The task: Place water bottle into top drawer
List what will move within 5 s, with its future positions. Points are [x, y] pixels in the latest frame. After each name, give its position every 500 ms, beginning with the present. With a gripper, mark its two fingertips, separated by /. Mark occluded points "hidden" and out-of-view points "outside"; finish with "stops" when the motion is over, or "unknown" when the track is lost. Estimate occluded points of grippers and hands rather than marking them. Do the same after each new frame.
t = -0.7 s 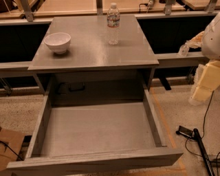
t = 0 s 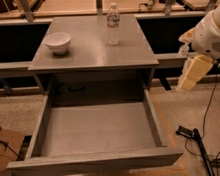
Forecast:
clear plastic water bottle: [113, 25] [113, 25] [113, 25] [113, 25] [113, 25] [113, 25] [113, 25] [113, 24] [112, 22] [126, 18] [135, 18]
robot gripper: [180, 90]/[180, 39] [167, 78]/[171, 34] [154, 66]/[163, 28] [139, 56]/[153, 22] [124, 46]/[143, 17] [114, 39]/[134, 16] [105, 34]/[123, 17] [100, 30]/[114, 18] [104, 26]/[109, 19] [118, 24]/[122, 15] [126, 24]/[130, 13]

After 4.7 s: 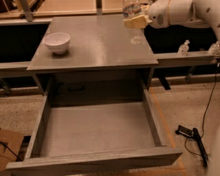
clear plastic water bottle: [133, 17] [136, 18] [139, 19] [139, 30] [134, 58] [128, 87] [127, 104] [127, 114] [128, 116] [128, 113] [126, 112]
robot gripper: [125, 23]/[129, 13] [127, 25]/[131, 14] [129, 27]/[133, 14] [129, 37]/[133, 24] [124, 66]/[128, 53] [119, 95]/[123, 82] [118, 111]/[122, 98] [118, 121]/[123, 108] [119, 122]/[124, 109] [120, 118]/[125, 106] [119, 116]/[124, 105]

